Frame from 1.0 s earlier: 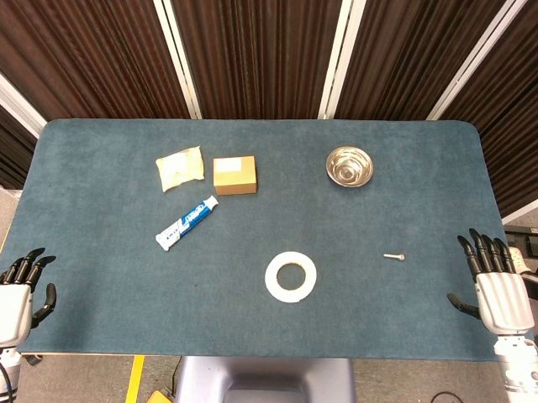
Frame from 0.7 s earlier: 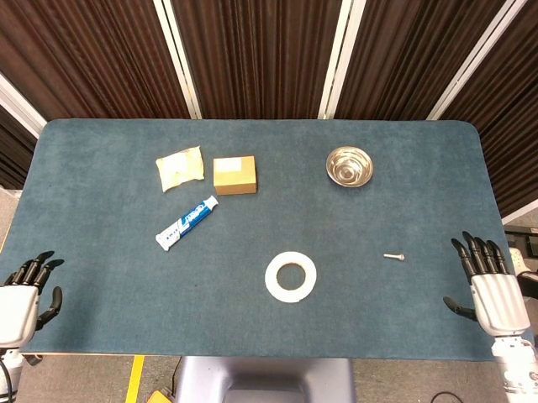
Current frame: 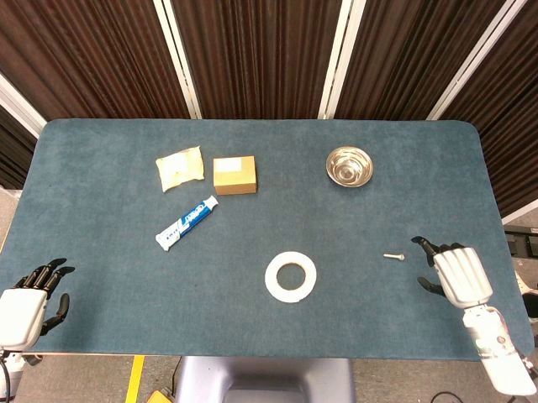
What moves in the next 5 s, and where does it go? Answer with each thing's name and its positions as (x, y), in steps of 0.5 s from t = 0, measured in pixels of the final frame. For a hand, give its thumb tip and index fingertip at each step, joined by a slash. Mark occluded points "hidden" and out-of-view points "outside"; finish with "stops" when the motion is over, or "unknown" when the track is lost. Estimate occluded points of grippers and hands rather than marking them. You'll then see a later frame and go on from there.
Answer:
small silver screw: (394, 256) (394, 256) (394, 256) (394, 256) (394, 256) (393, 256) (389, 255) (378, 259) stops
right robot hand: (419, 280)/(413, 240) (398, 256)/(393, 238) (394, 255)/(391, 240) (391, 256)/(388, 247) (387, 257)/(386, 251) (385, 257)/(384, 252) (383, 258)/(381, 253) (375, 263)/(374, 257) (375, 265)/(374, 258) (378, 265)/(374, 247) (388, 270)/(382, 228)

